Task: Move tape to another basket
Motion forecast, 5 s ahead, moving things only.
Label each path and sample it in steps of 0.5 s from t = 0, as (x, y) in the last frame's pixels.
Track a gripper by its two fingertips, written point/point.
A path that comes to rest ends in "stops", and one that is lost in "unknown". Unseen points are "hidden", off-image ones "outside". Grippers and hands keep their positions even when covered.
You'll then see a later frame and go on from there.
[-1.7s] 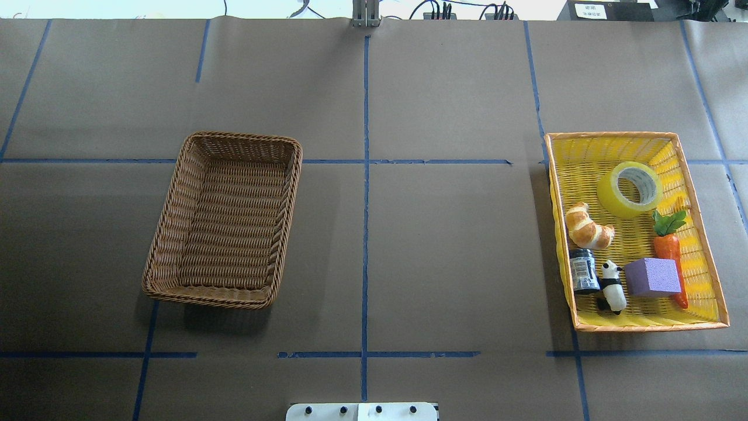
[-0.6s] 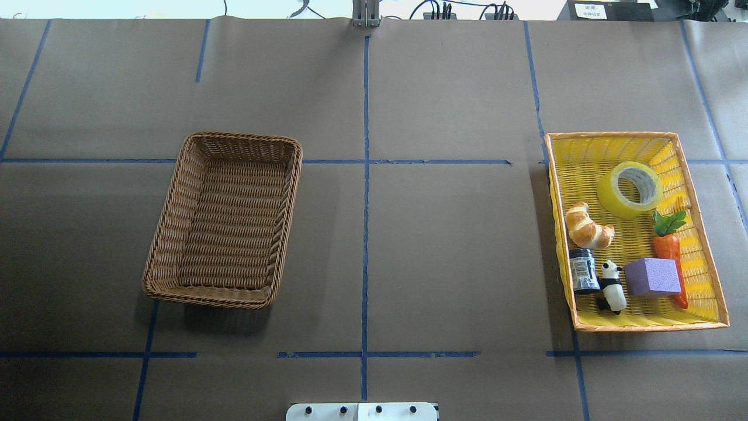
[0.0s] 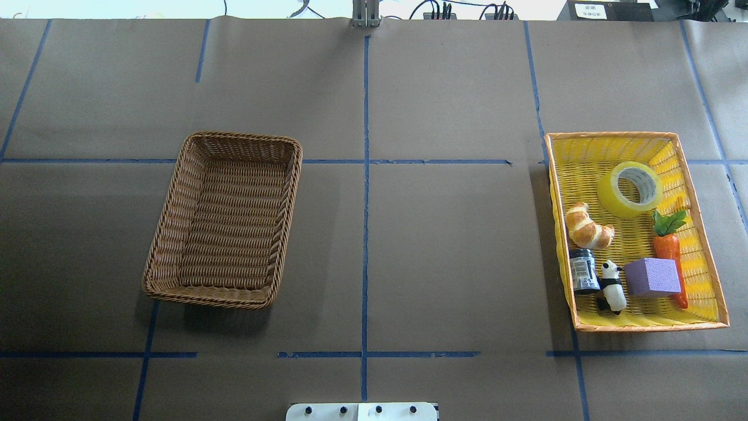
yellow tape roll: (630, 189) (630, 189) (630, 189) (630, 189) (630, 189) (630, 189) (625, 184) (593, 163) (536, 141) (497, 146) (468, 151)
robot's left gripper: outside outside outside outside outside outside outside outside outside (119, 110)/(158, 86) (220, 107)/(250, 66)
robot's right gripper: outside outside (704, 179)/(739, 171) (651, 181)/(683, 172) (639, 184)/(668, 176) (639, 189)/(662, 182) (642, 184)/(648, 181) (613, 159)/(620, 158) (549, 148)/(556, 151) (517, 156)/(522, 160) (473, 179)/(476, 186)

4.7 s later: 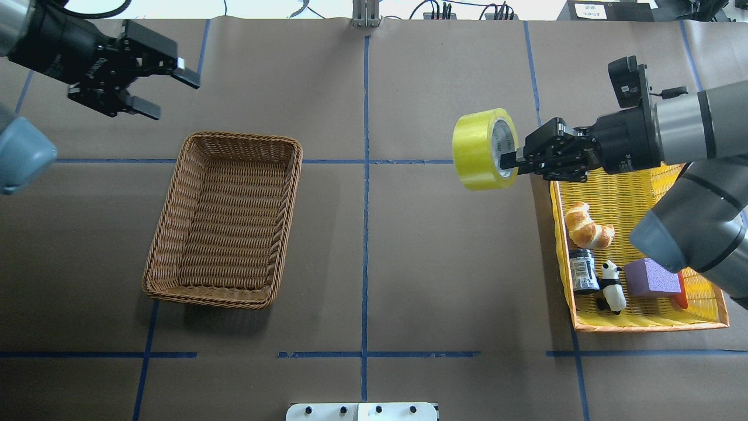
yellow tape roll: (486, 150) (458, 151) (430, 152) (405, 155) (396, 165) (388, 171) (387, 169) (383, 165) (353, 146) (293, 141) (249, 158)
robot's left gripper: (159, 110)/(196, 81) (261, 114)/(283, 65) (335, 143)/(336, 78) (356, 144)/(353, 73) (374, 154)/(371, 83) (383, 156)/(381, 91) (392, 136)/(392, 123) (386, 127)/(386, 126) (352, 103)/(352, 102) (300, 112)/(300, 111) (264, 133)/(264, 133)
robot's right gripper: (503, 162)/(508, 167) (459, 192)/(461, 199) (426, 188)/(427, 197) (411, 184)/(411, 195) (403, 194)/(404, 206) (396, 200)/(398, 212) (394, 195)/(396, 212) (414, 179)/(417, 231) (468, 166)/(469, 216) (521, 122)/(530, 165) (562, 92)/(580, 129)

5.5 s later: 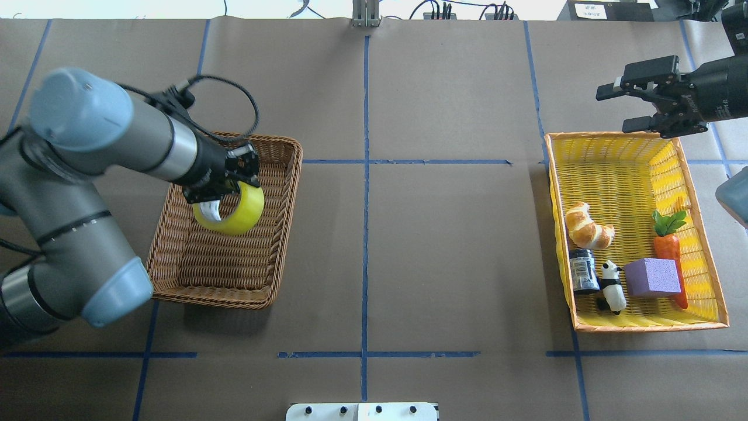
yellow tape roll: (228, 203) (227, 222) (220, 220) (226, 222) stops
robot's left gripper: (252, 194)/(252, 194) (243, 206)/(243, 206) (237, 211)/(245, 207) (211, 198)/(253, 178) (97, 112)/(146, 99) outside outside outside outside outside outside
robot's right gripper: (598, 97)/(622, 126) (601, 106)/(627, 132) (597, 111)/(623, 136) (600, 111)/(626, 136) (648, 126)/(680, 139) (724, 144)/outside outside outside outside outside outside

